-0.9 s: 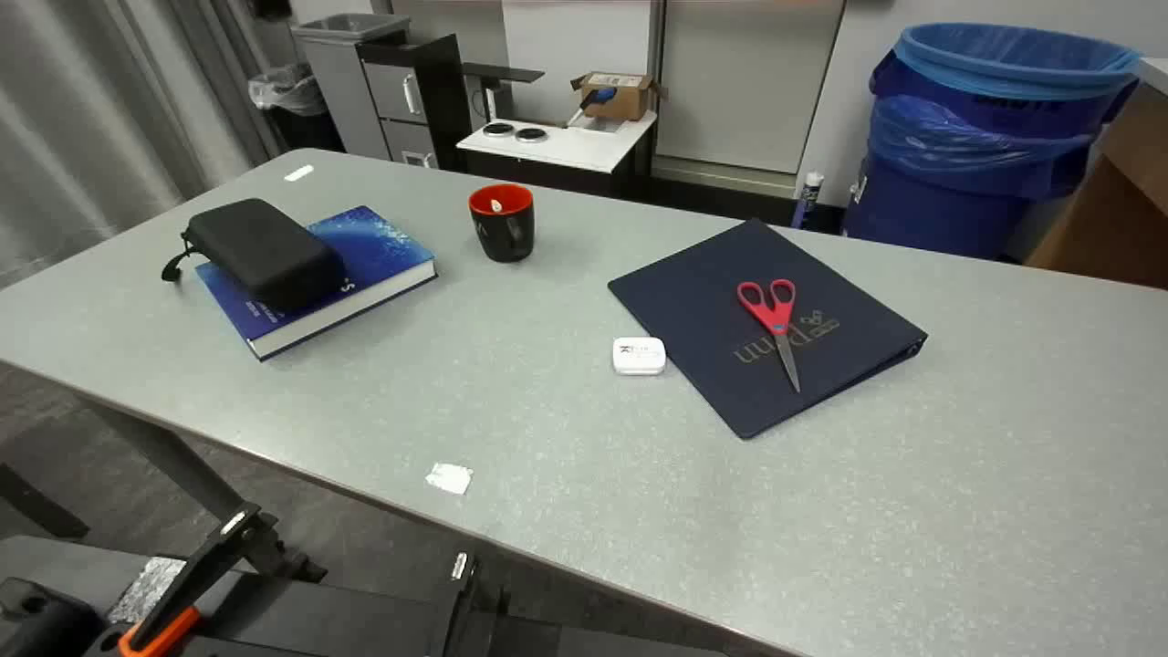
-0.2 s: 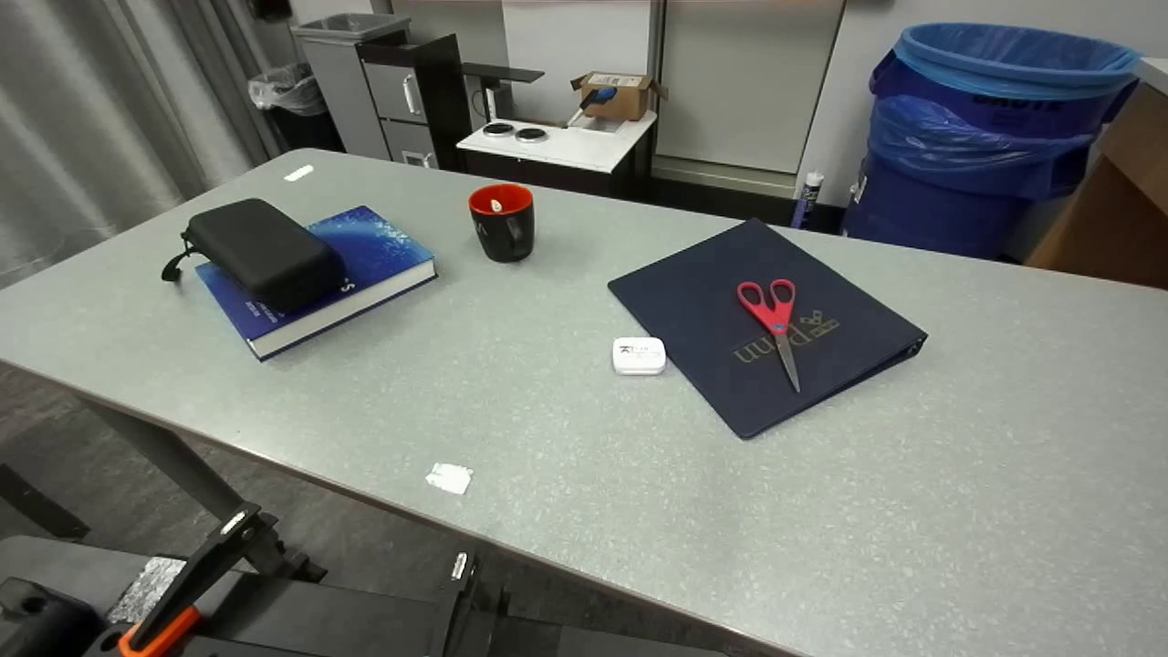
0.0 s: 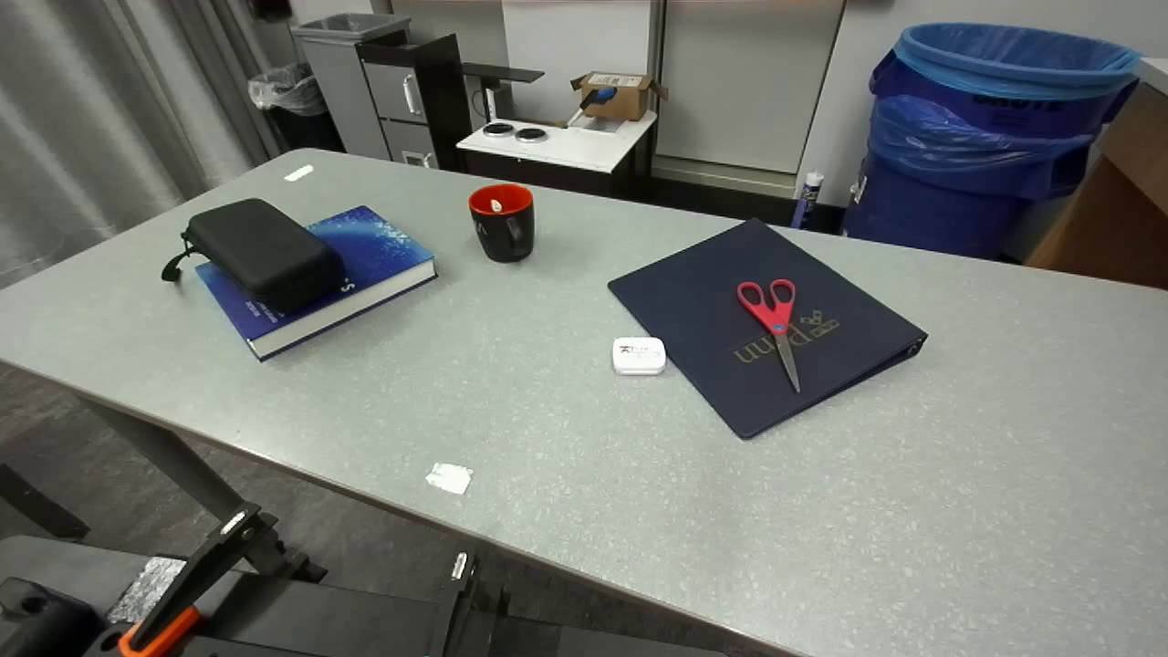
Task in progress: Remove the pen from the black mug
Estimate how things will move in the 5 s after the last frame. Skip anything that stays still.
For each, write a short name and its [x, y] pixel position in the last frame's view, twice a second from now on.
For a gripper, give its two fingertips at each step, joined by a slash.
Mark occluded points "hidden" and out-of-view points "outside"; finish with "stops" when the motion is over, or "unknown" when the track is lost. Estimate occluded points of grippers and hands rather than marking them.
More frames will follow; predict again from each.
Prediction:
white and gray pen: [506, 223] [506, 223] [506, 223] [506, 223] [506, 223] [506, 223] [506, 223] [503, 221] [498, 208] [490, 184] [495, 194]
black robot gripper: outside outside [380, 5]/[436, 20] [407, 64]/[465, 80] [434, 122]/[495, 141] [460, 178]/[522, 198] [463, 188]/[517, 205] [475, 195]/[500, 204] [476, 183]/[485, 188] [466, 156]/[475, 161] [466, 161]/[480, 166]

